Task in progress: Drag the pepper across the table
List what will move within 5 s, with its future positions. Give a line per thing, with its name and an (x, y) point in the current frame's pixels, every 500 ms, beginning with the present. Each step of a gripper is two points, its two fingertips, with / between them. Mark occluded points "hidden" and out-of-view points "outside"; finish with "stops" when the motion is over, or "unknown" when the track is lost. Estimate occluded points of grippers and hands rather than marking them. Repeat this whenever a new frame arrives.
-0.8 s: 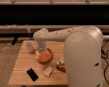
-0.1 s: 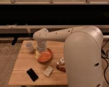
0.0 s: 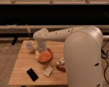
dried red pepper: (62, 69) (62, 69) (62, 69) (62, 69) (62, 69) (62, 69) (62, 69) (62, 69) (63, 70) (67, 73) (72, 77)
robot's right gripper: (37, 59)/(46, 52) (37, 59)/(46, 52) (37, 59)/(46, 52) (38, 61)/(46, 52) (44, 67)/(52, 58) (53, 72)/(61, 64) (59, 74)/(66, 67) (62, 73)/(67, 68) (66, 73)/(66, 72) (70, 76)/(70, 76) (75, 81)/(76, 80)

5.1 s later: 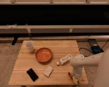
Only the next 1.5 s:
dried red pepper: (73, 78) (81, 78) (80, 76) (80, 76)
robot's right gripper: (76, 82)/(78, 81) (81, 85)/(89, 81) (78, 81)/(89, 76) (74, 73)/(84, 68)

